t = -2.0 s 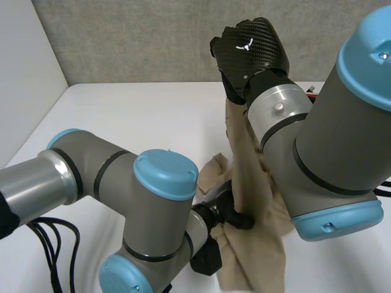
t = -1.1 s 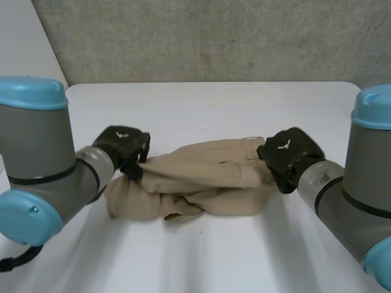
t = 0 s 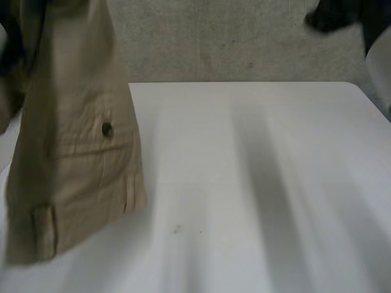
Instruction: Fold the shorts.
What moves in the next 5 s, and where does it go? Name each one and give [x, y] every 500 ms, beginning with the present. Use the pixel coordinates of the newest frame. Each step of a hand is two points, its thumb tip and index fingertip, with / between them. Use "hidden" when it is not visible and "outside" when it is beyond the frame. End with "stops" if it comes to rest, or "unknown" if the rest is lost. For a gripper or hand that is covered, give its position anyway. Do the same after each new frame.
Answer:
khaki shorts: [70, 122] [165, 195] [178, 178] [191, 160] [199, 148] [200, 145] [200, 142] [201, 143] [202, 145] [202, 146] [199, 146]
left robot hand: outside [150, 107]/[156, 92] [133, 103]/[141, 86] [117, 100]/[127, 80] [115, 94]/[126, 67] [137, 85]/[145, 43] [158, 76]/[165, 19] [161, 116]/[168, 61] [159, 167]/[166, 119] [155, 206]/[162, 166] [143, 198]/[149, 167]
right robot hand: [309, 22]/[318, 0] [294, 156]/[289, 89] [296, 135]/[289, 84] [298, 113]/[289, 79] [291, 100]/[282, 70] [269, 99]/[264, 56] [247, 98]/[246, 41] [257, 126]/[249, 73] [274, 161]/[258, 117] [287, 188]/[266, 152] [284, 178]/[268, 150]

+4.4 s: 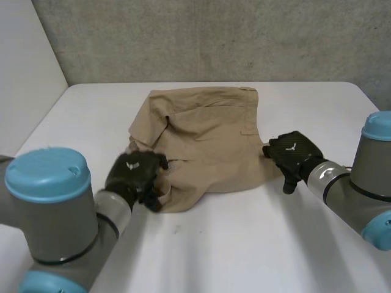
khaki shorts: [203, 146] [199, 146] [196, 146] [192, 145] [189, 174] [189, 174] [189, 174] [189, 178] [193, 184] [202, 172] [203, 164]
left robot hand: [158, 208]/[165, 166] [146, 199]/[151, 167] [134, 191]/[138, 167] [122, 182]/[124, 168] [108, 212]/[109, 170] [130, 257]/[145, 212] [128, 244]/[135, 219] [108, 210]/[114, 187] [103, 181]/[108, 160] [132, 148]/[137, 133] [139, 125]/[144, 94]
right robot hand: [287, 190]/[266, 153] [285, 180]/[268, 151] [282, 170]/[269, 149] [280, 160]/[271, 146] [280, 200]/[273, 185] [279, 203]/[273, 189] [279, 206]/[273, 192] [300, 190]/[292, 175] [311, 179]/[302, 165] [286, 160]/[278, 146] [281, 131]/[271, 99]

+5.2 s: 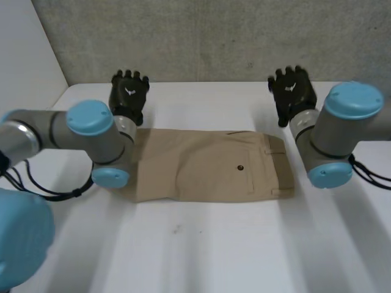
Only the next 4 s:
khaki shorts: [203, 165] [202, 165] [202, 164] [200, 165] [199, 166] [219, 172] [244, 179] [226, 180] [208, 182]
left robot hand: [140, 122]/[146, 79] [132, 135]/[140, 95] [123, 148]/[134, 111] [119, 160]/[126, 121] [115, 172]/[119, 130] [107, 172]/[110, 124] [105, 167]/[109, 111] [135, 171]/[139, 114] [166, 174]/[170, 118]
right robot hand: [282, 124]/[271, 79] [280, 145]/[271, 103] [277, 166]/[271, 126] [281, 179]/[273, 143] [284, 192]/[276, 159] [318, 187]/[310, 163] [350, 173]/[343, 156] [294, 174]/[284, 140] [237, 174]/[226, 125]

